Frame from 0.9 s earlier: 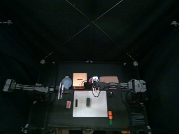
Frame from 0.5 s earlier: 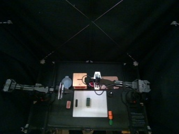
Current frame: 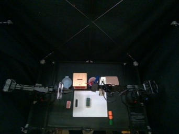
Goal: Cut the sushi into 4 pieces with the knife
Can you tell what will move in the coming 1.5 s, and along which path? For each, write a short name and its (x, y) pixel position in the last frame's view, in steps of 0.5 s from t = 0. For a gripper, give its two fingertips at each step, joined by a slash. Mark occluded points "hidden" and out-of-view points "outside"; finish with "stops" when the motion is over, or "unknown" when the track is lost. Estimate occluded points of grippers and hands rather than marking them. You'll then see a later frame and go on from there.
red plastic knife: (91, 84) (90, 91) (89, 94) (89, 92)
robot's left gripper: (71, 91)/(71, 92) (72, 89)/(71, 94) (76, 90)/(75, 96) (81, 89)/(80, 96)
robot's right gripper: (96, 85)/(96, 84) (96, 90)/(96, 90) (96, 93)/(96, 93) (95, 92)/(95, 91)

